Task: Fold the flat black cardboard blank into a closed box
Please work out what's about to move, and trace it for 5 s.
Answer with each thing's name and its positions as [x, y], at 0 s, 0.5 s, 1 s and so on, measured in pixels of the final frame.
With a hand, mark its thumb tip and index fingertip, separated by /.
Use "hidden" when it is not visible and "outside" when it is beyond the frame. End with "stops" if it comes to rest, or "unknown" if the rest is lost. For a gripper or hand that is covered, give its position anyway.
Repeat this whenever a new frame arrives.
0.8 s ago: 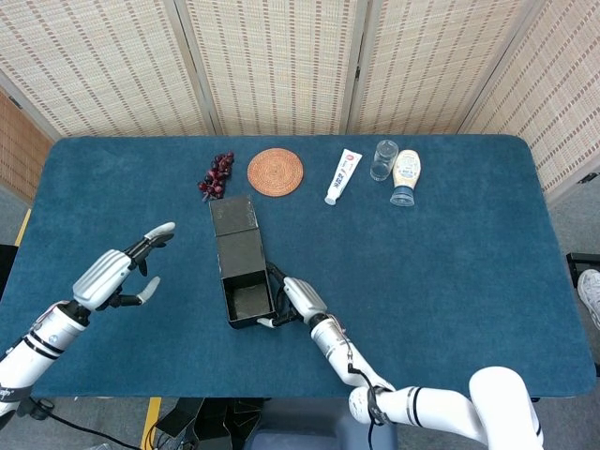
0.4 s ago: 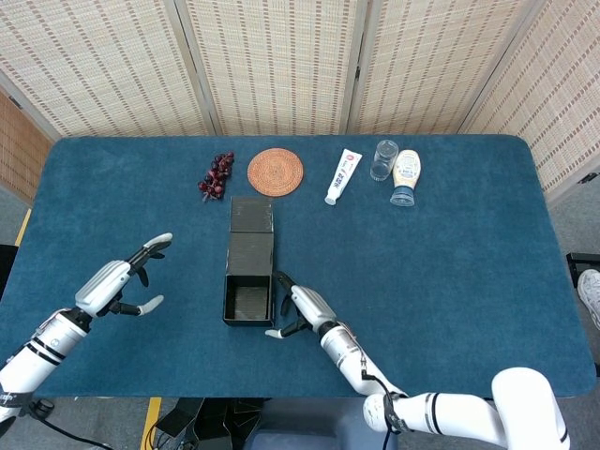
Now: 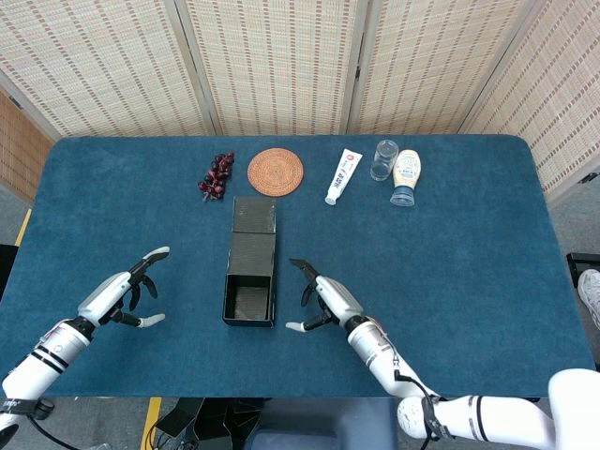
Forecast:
black cardboard box: [250, 264] [250, 264] [250, 264] [250, 264] [251, 263] [251, 263] [254, 265] [251, 265] [244, 292] [244, 306] [246, 303]
left robot hand: [164, 316]/[169, 248] [195, 328]/[202, 265] [217, 324]/[221, 264] [229, 326]/[230, 268] [235, 323]/[230, 267] [234, 321]/[229, 269] [235, 326]/[231, 272] [235, 326]/[230, 272] [234, 322]/[233, 269] [226, 322]/[233, 266] [228, 319]/[234, 264]
right robot hand: [286, 324]/[290, 260] [310, 296]/[320, 224] [323, 290]/[337, 217] [332, 288]/[346, 217] [337, 287]/[352, 217] [320, 288]/[334, 229] [287, 279]/[302, 234] [262, 276]/[278, 229] [256, 304]/[252, 242] [254, 329]/[237, 259] [255, 326]/[233, 259]

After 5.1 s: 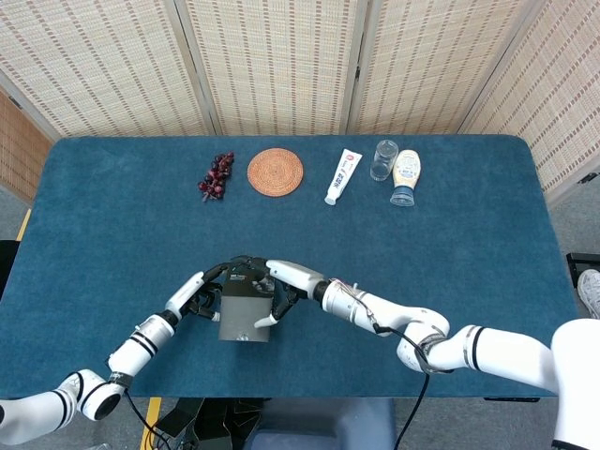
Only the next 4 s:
black cardboard box: [247, 303] [247, 305] [251, 308] [251, 306] [250, 299] [248, 295] [249, 294] [259, 300] [259, 300]
left robot hand: [229, 319]/[234, 263] [231, 321]/[235, 260] [229, 320]/[229, 262] [213, 311]/[212, 250] [201, 306]/[198, 245] [193, 308]/[193, 246] [184, 305]/[183, 243] [169, 297]/[165, 231] [125, 290]/[110, 218]
right robot hand: [255, 325]/[232, 259] [251, 320]/[235, 262] [252, 321]/[234, 267] [255, 320]/[226, 273] [260, 318]/[229, 279] [262, 316]/[234, 283] [263, 312]/[236, 279] [290, 298]/[261, 246] [390, 276]/[384, 223]

